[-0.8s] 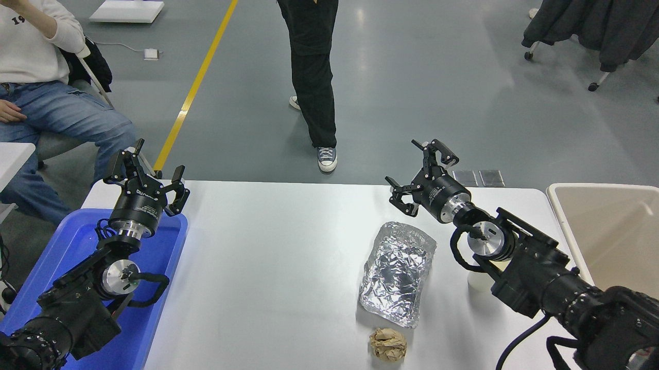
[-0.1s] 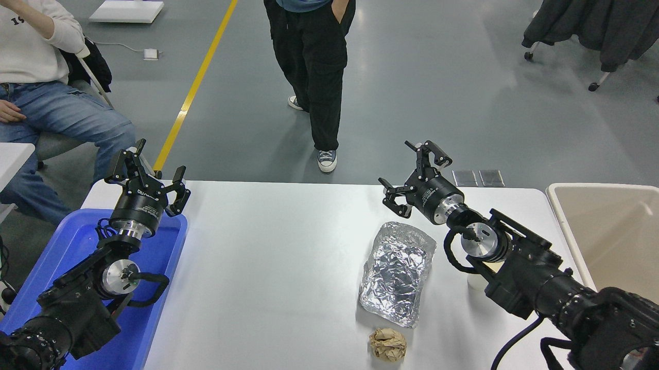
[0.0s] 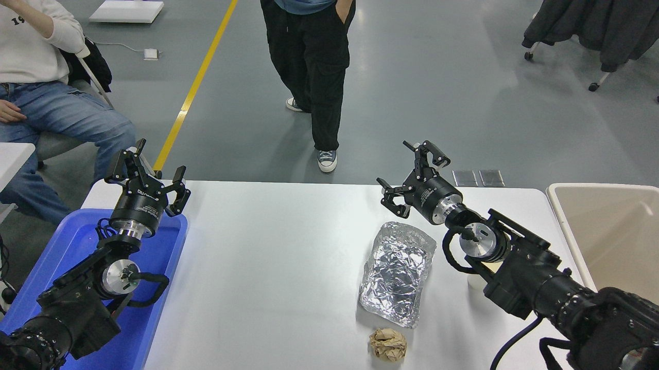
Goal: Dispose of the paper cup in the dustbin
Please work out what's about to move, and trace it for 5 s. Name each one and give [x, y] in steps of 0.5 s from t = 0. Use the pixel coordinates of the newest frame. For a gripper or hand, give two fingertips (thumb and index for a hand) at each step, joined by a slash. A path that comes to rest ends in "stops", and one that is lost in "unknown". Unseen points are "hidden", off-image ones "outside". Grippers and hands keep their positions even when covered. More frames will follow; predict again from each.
white paper cup: [491, 266] [491, 266] [491, 266] [491, 266] [491, 266] [491, 266] [491, 265] [489, 265] [487, 264] [494, 262] [535, 230]
robot's right gripper: [403, 141]/[379, 174] [389, 140]/[366, 175] [394, 154]/[385, 194] [428, 185]/[439, 220] [463, 228]/[494, 240] [483, 242]/[518, 243] [483, 250]/[519, 250] [475, 257]/[504, 257] [484, 264]/[484, 264] [496, 263]/[496, 263] [529, 237]/[529, 237]

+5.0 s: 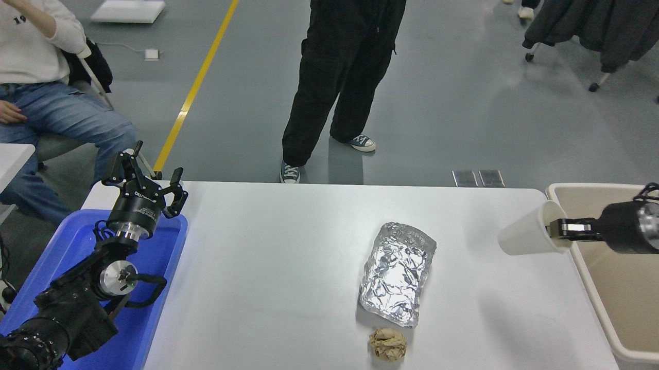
white paper cup: [535, 229] [585, 185] [657, 160] hidden hidden hidden [654, 294] hidden hidden hidden hidden
left hand of person in blue: outside outside outside outside [366, 62]/[360, 62] [368, 68]/[361, 68] [358, 71]/[350, 73] [342, 70]/[335, 74] outside outside outside
right hand of person in blue: outside outside outside outside outside outside [455, 52]/[460, 54] [399, 57]/[403, 61] [303, 10]/[305, 20] outside outside
hand of person in black: outside outside outside outside outside outside outside [574, 25]/[569, 30] [606, 18]/[601, 24] [590, 28]/[584, 34] [569, 13]/[562, 20]
robot's right gripper: [530, 236]/[530, 236] [582, 189]/[582, 189] outside outside outside outside outside outside/[658, 331] outside/[632, 263] [562, 126]/[530, 162] [466, 128]/[446, 166]

